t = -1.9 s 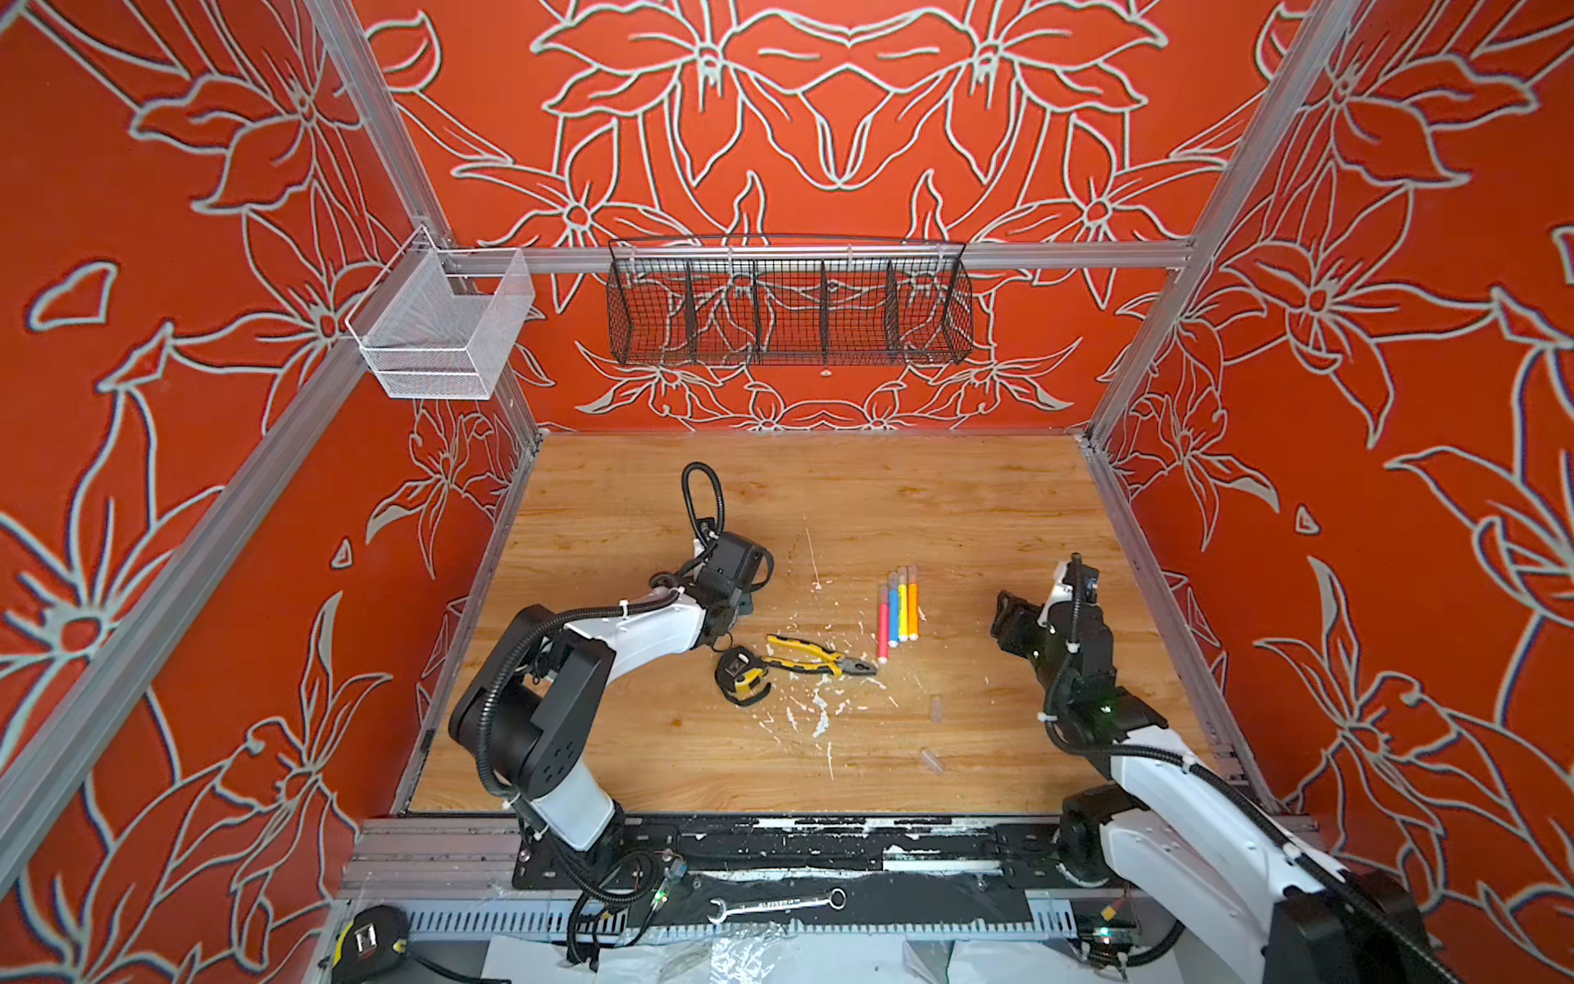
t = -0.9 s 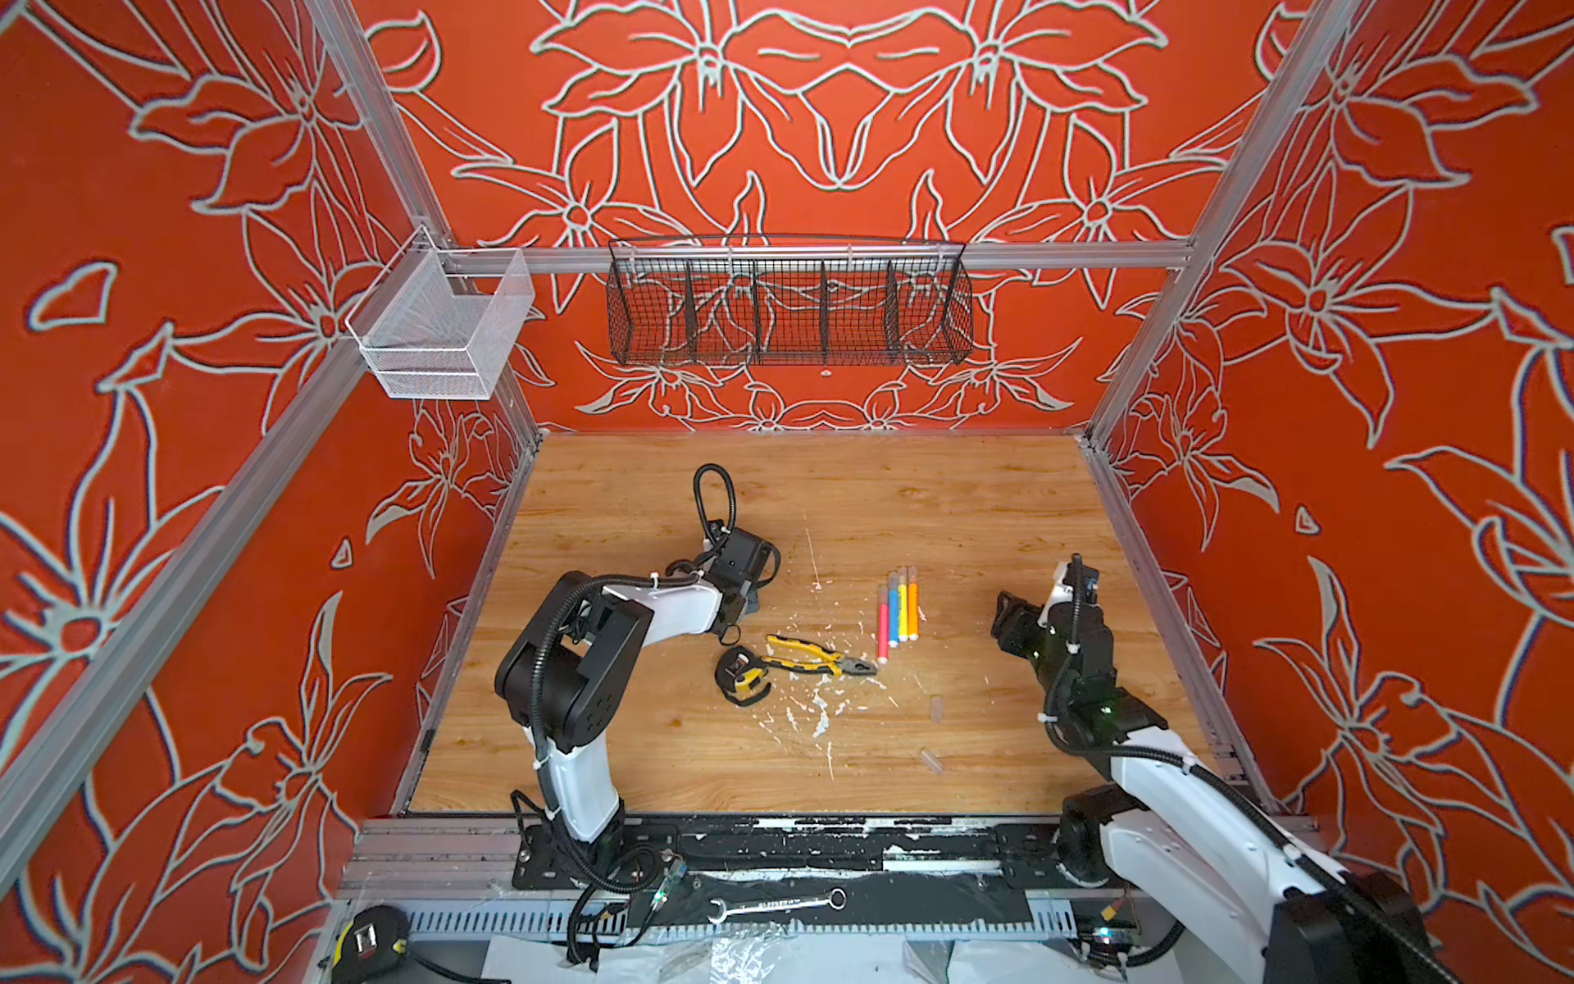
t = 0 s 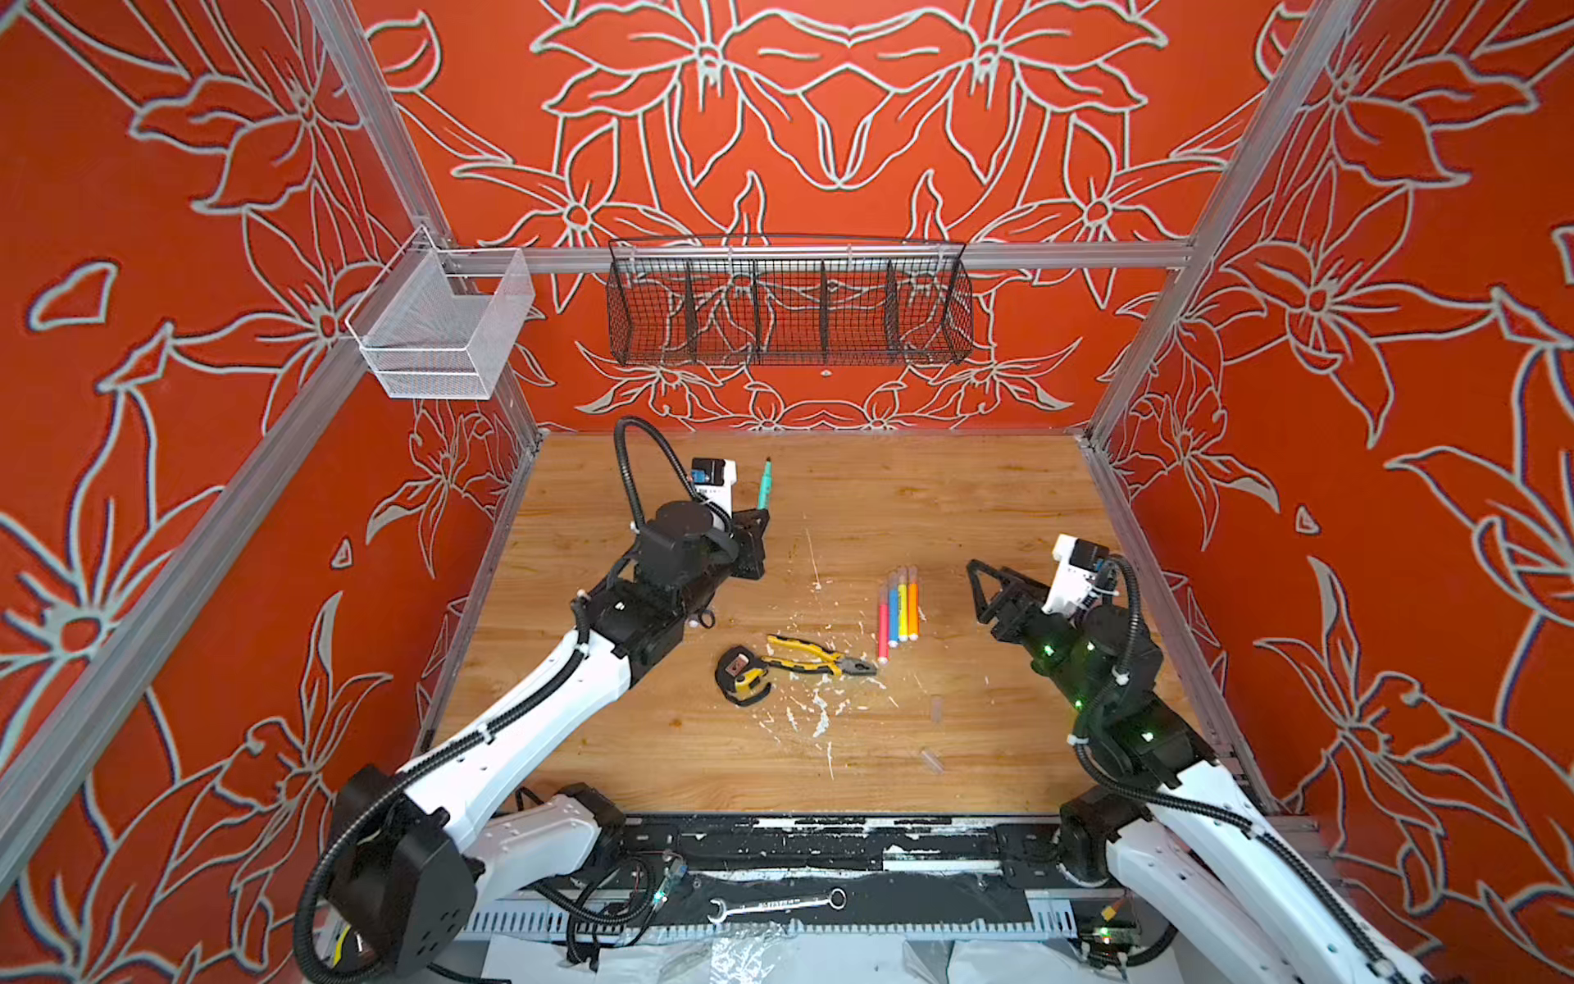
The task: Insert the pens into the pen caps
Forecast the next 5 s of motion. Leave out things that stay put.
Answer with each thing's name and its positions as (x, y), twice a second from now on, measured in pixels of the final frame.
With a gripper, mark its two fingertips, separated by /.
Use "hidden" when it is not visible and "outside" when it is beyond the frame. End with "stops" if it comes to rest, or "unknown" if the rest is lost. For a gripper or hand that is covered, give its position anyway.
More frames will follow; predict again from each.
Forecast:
green pen: (762, 490) (815, 548) (847, 589) (843, 602) (839, 598) (804, 562) (753, 519) stops
robot's left gripper: (759, 514)/(766, 515) (815, 576)/(820, 582) (838, 599)/(843, 606) (837, 595)/(848, 614) (844, 601)/(849, 610) (815, 566)/(822, 573) (758, 531)/(767, 534) stops
robot's right gripper: (968, 564)/(997, 571) (870, 578)/(888, 565) (845, 575)/(855, 567) (834, 576)/(838, 572) (824, 585)/(828, 581) (843, 580)/(862, 573) (895, 636)/(924, 636) (927, 711)/(958, 709) (927, 717)/(949, 717) stops

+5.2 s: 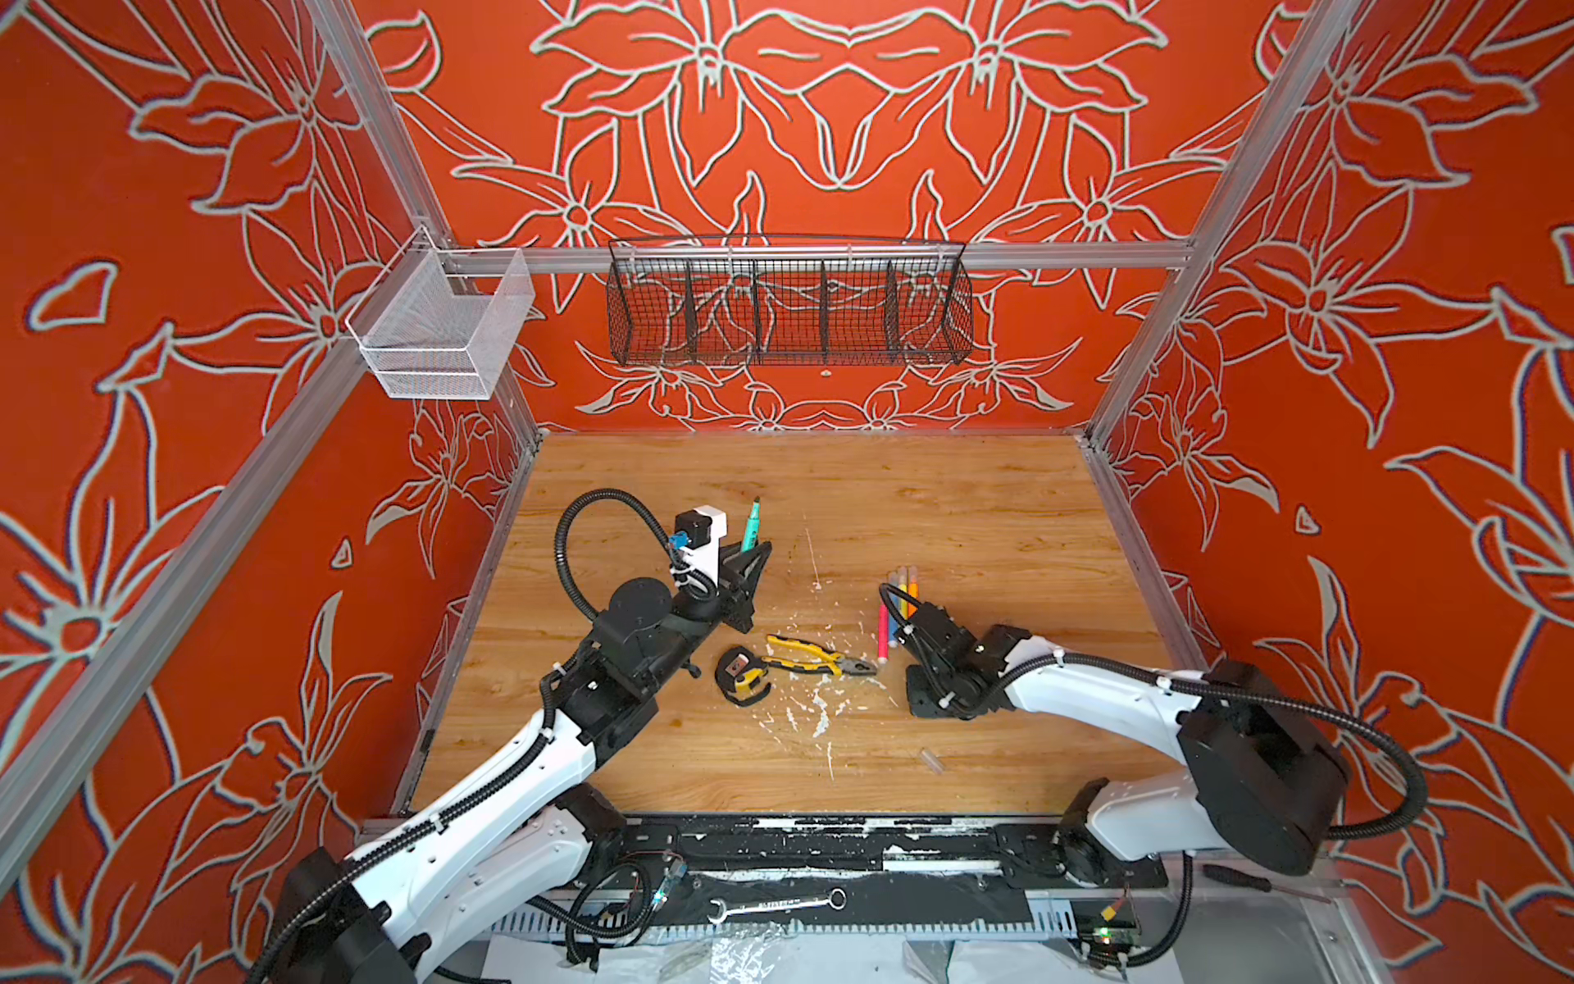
green pen: (750, 529) (750, 529) (757, 534) (775, 547) (801, 565) (826, 583) (823, 580) (819, 578) (821, 582) (826, 595) (838, 584)
robot's left gripper: (759, 541)/(768, 545) (759, 541)/(768, 545) (761, 542)/(770, 546) (785, 557)/(793, 562) (829, 585)/(835, 593) (836, 591)/(843, 600) (833, 588)/(840, 596) (830, 585)/(836, 594) (832, 589)/(839, 597) (840, 599)/(845, 609) (840, 599)/(845, 609)
robot's right gripper: (921, 703)/(934, 703) (915, 694)/(925, 694) (921, 679)/(930, 680) (919, 573)/(925, 575) (872, 528)/(876, 527) (857, 528)/(861, 525) (839, 534)/(842, 532) (829, 546)/(835, 541) (835, 569)/(848, 552) (829, 555)/(841, 545) (828, 553)/(832, 549)

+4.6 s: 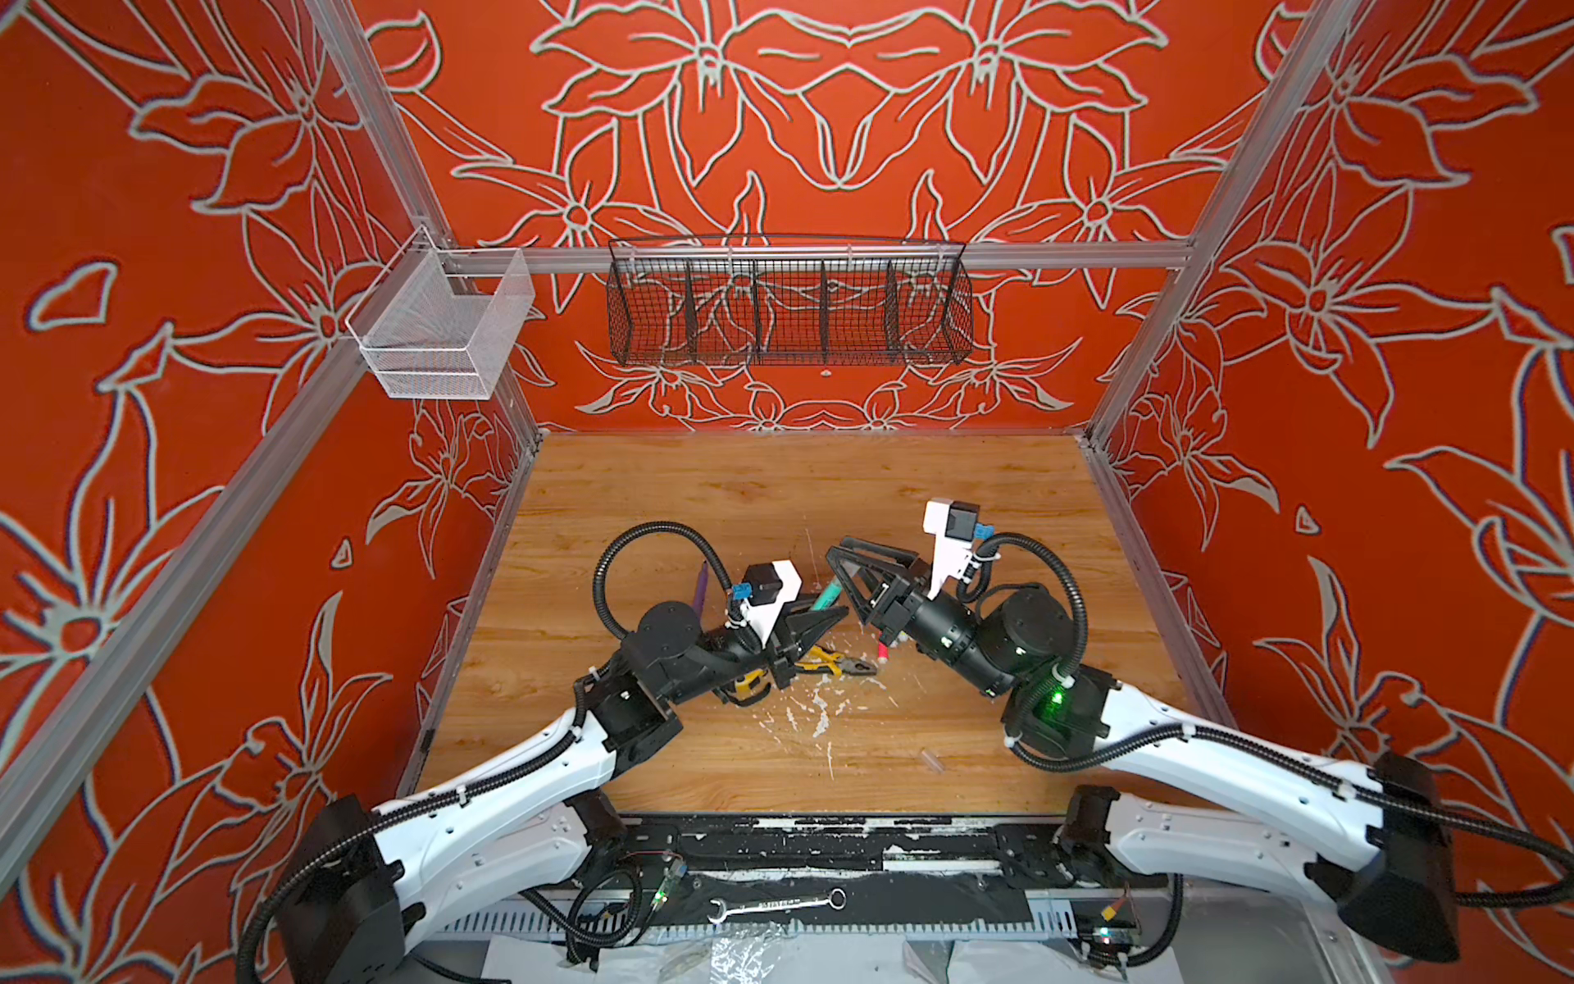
green pen: (826, 595) (841, 581) (859, 559) (864, 545) (839, 554) (812, 568) hidden hidden (873, 631) stops
clear pen cap: (844, 566) (860, 551) (881, 532) (888, 518) (857, 527) (817, 544) hidden hidden hidden (873, 598) (873, 598)
robot's left gripper: (840, 600)/(846, 609) (841, 595)/(846, 604) (875, 552)/(881, 561) (869, 537)/(876, 545) (820, 543)/(827, 549) (821, 595)/(829, 596) (849, 598)/(857, 598) (860, 623)/(869, 623) (840, 601)/(871, 604) (707, 561)/(751, 560) (679, 592)/(716, 587)
robot's right gripper: (828, 554)/(839, 545) (829, 551)/(834, 547) (871, 511)/(876, 509) (868, 498)/(872, 497) (849, 581)/(879, 567) (957, 554)/(998, 558) (995, 584)/(1036, 594) (988, 587)/(1030, 597) (984, 587)/(1028, 597) stops

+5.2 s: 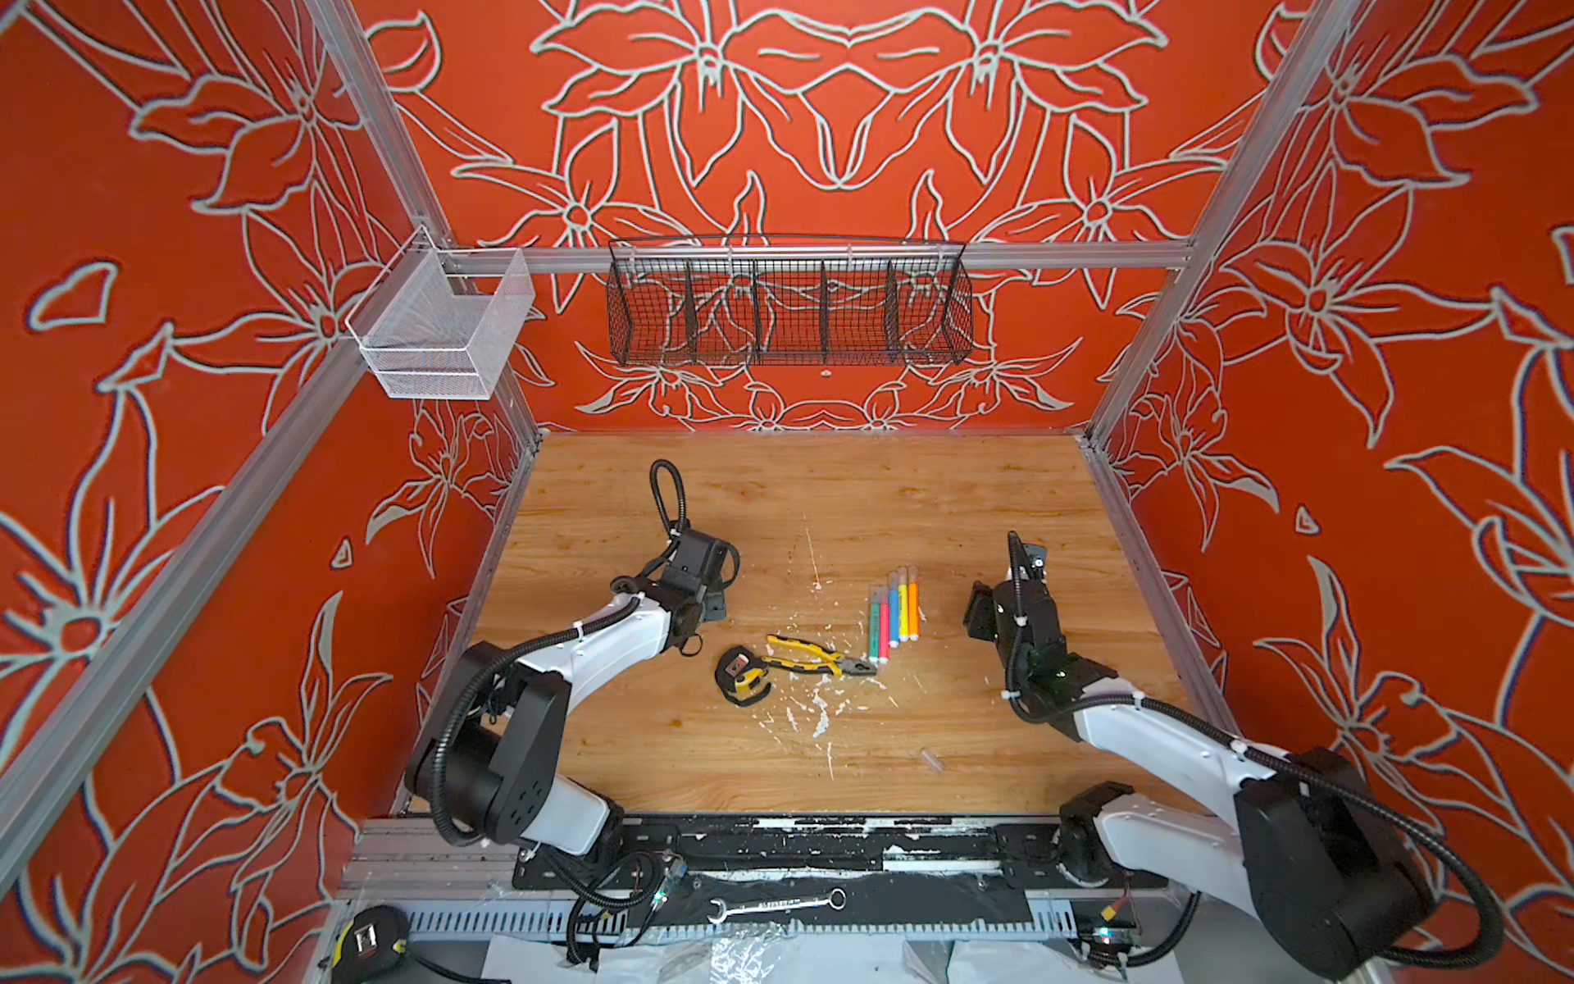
purple pen: hidden hidden (701, 593) (718, 530) (757, 521) (807, 569) (846, 611) (848, 622) (847, 624) (853, 621) (812, 574)
robot's left gripper: (678, 595)/(707, 591) (688, 597)/(709, 593) (700, 594)/(711, 591) (712, 589)/(718, 587) (766, 543)/(772, 545) (817, 589)/(822, 595) (846, 610)/(851, 617) (850, 617)/(854, 624) (845, 602)/(861, 629) (854, 606)/(864, 622) (840, 589)/(847, 597)
robot's right gripper: (977, 584)/(1017, 592) (976, 582)/(1015, 589) (975, 582)/(1014, 589) (987, 578)/(1025, 587) (962, 563)/(989, 565) (846, 615)/(863, 596) (846, 600)/(861, 584) (846, 592)/(851, 588) (845, 596)/(849, 592) (844, 596)/(848, 592) (843, 599)/(861, 586)

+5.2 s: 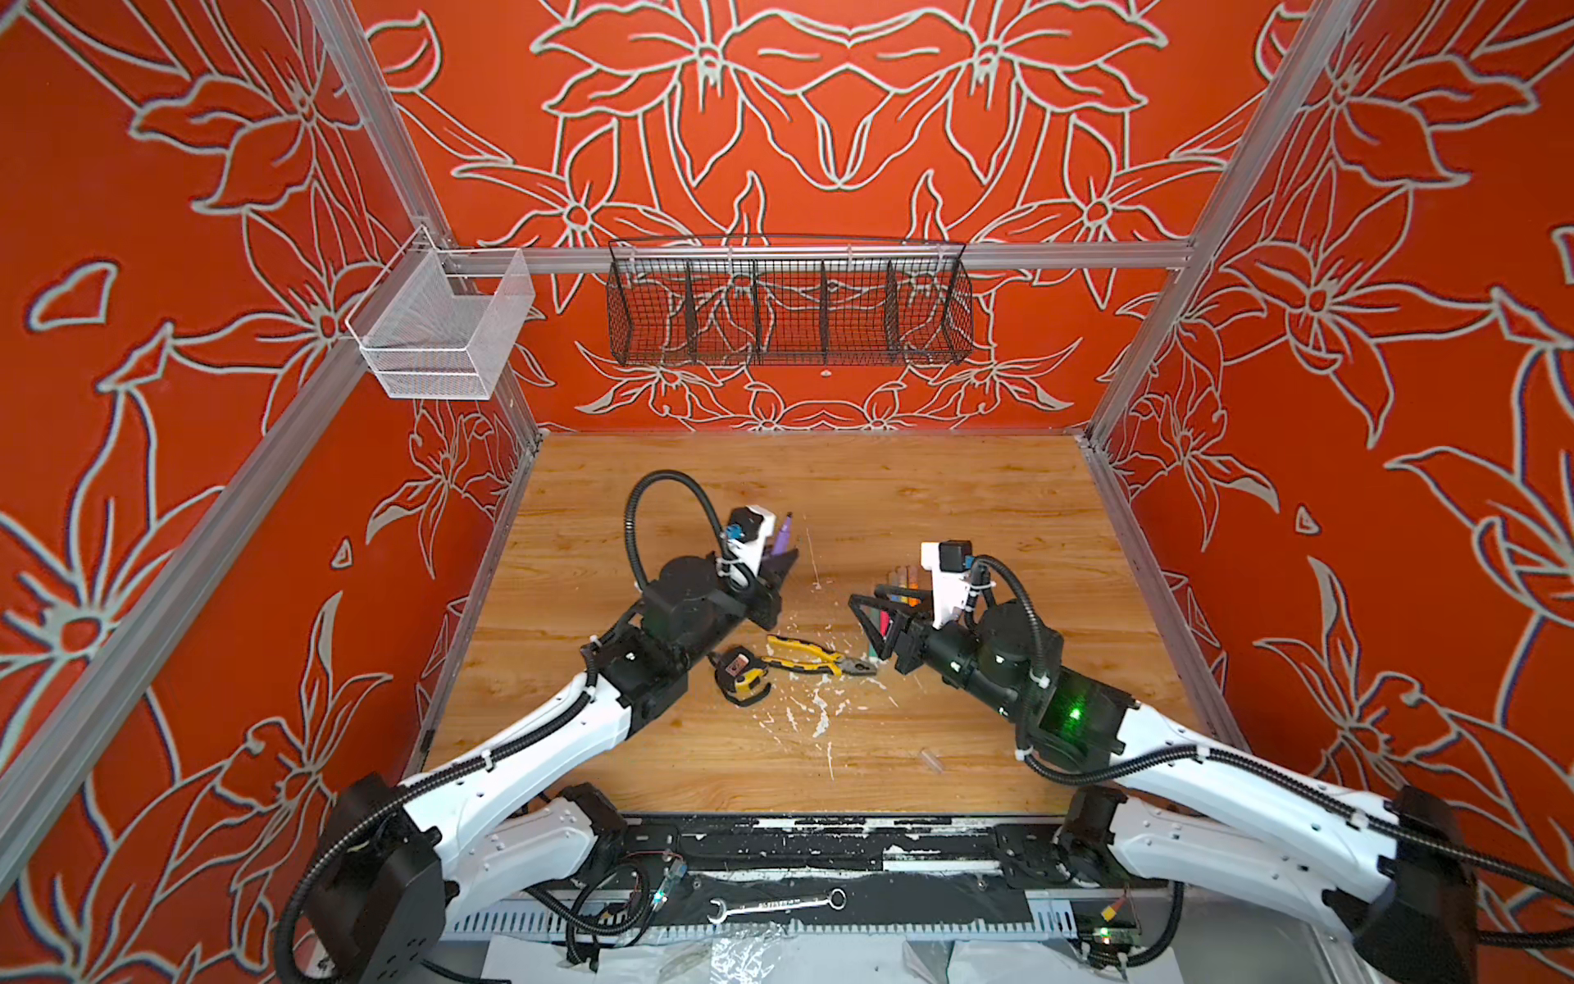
purple pen: (782, 544) (748, 534) (738, 532) (735, 531) (736, 532) (737, 533) (743, 540) (757, 556) (771, 571) (793, 586) (809, 598)
clear pen cap: (930, 760) (930, 760) hidden hidden hidden hidden hidden hidden hidden (858, 560) (846, 547)
robot's left gripper: (789, 549)/(797, 554) (754, 538)/(763, 541) (750, 539)/(759, 542) (745, 537)/(754, 539) (746, 538)/(755, 540) (748, 539)/(757, 541) (746, 540)/(755, 542) (747, 553)/(755, 556) (774, 571)/(780, 577) (819, 591)/(824, 599) (829, 602)/(834, 611)
robot's right gripper: (851, 599)/(875, 590) (854, 628)/(889, 622) (916, 739)/(952, 727) (918, 771)/(948, 760) (923, 772)/(947, 762) (924, 767)/(944, 759) (920, 760)/(930, 757) (905, 706)/(914, 703) (896, 612)/(904, 610) (847, 560)/(853, 556) (838, 550)/(843, 545)

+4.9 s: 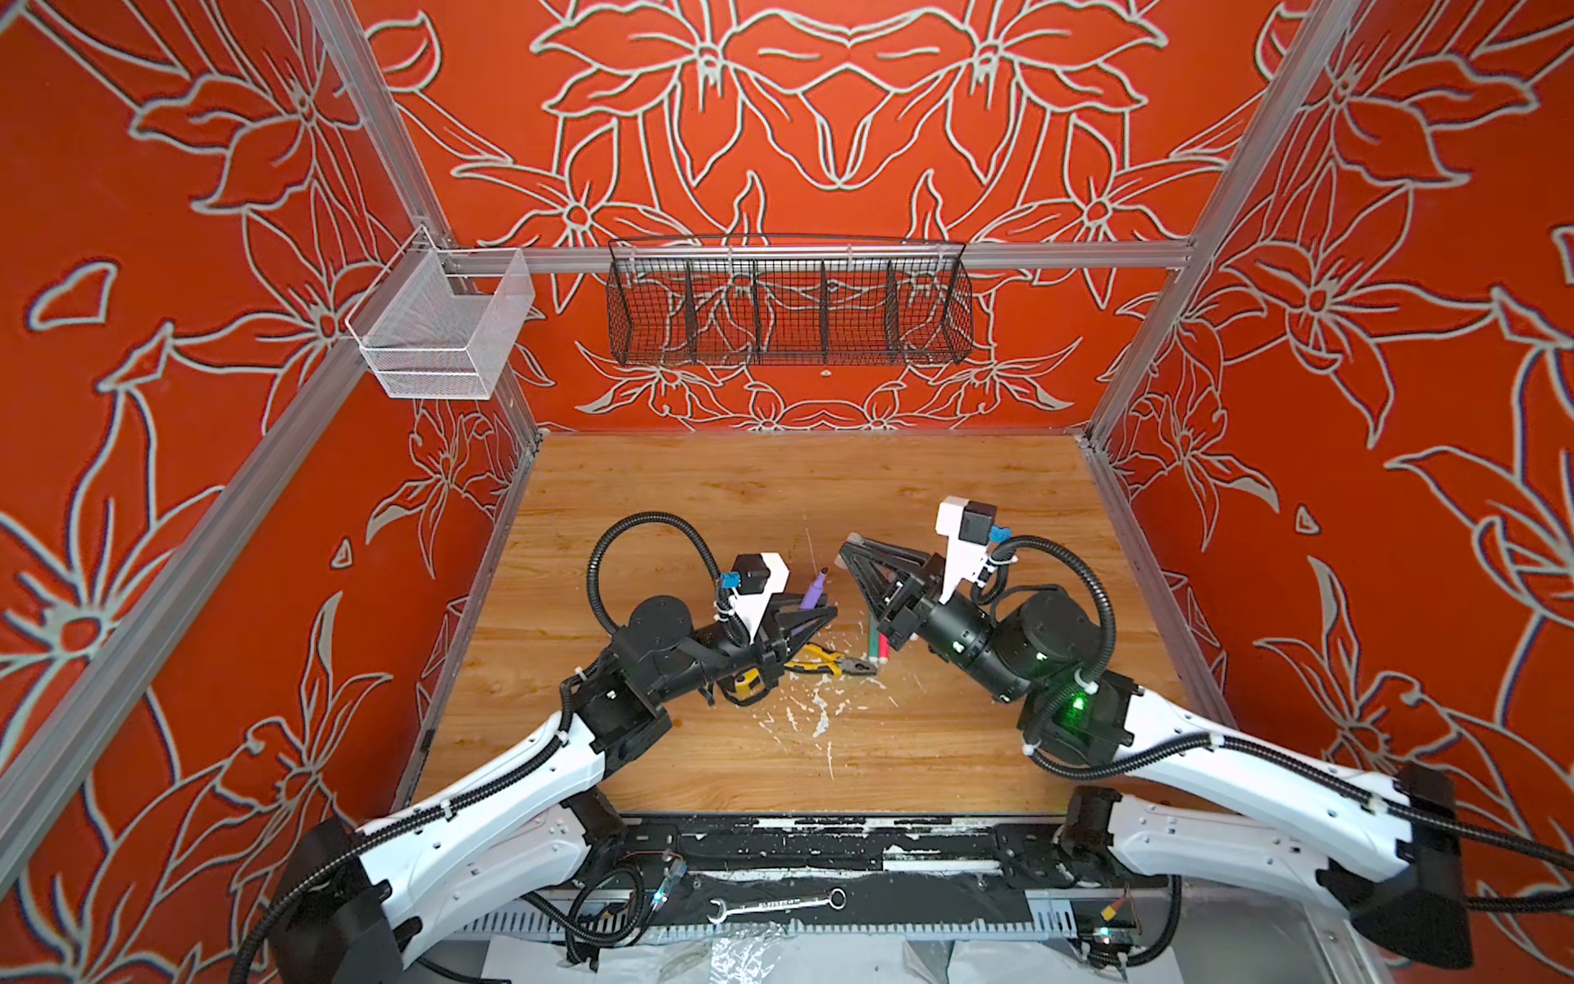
purple pen: (809, 598) (809, 598) (809, 597) (809, 594) (813, 597) (819, 603) (827, 604) (842, 584) (857, 564) (841, 551) (812, 544)
clear pen cap: (849, 546) (834, 551) (828, 555) (823, 564) (828, 572) (834, 577) (839, 581) hidden hidden hidden (817, 519)
robot's left gripper: (829, 602)/(834, 611) (829, 601)/(834, 610) (828, 602)/(833, 610) (826, 603)/(832, 611) (831, 606)/(836, 615) (835, 612)/(839, 622) (840, 606)/(845, 615) (864, 559)/(870, 568) (874, 547)/(880, 557) (869, 573)/(874, 582) (824, 573)/(832, 578)
robot's right gripper: (842, 549)/(847, 545) (825, 557)/(831, 552) (822, 562)/(827, 557) (818, 587)/(827, 577) (840, 584)/(855, 567) (824, 573)/(833, 564) (833, 572)/(838, 568) (861, 533)/(866, 530) (869, 532)/(874, 527) (864, 559)/(870, 554) (891, 624)/(925, 605)

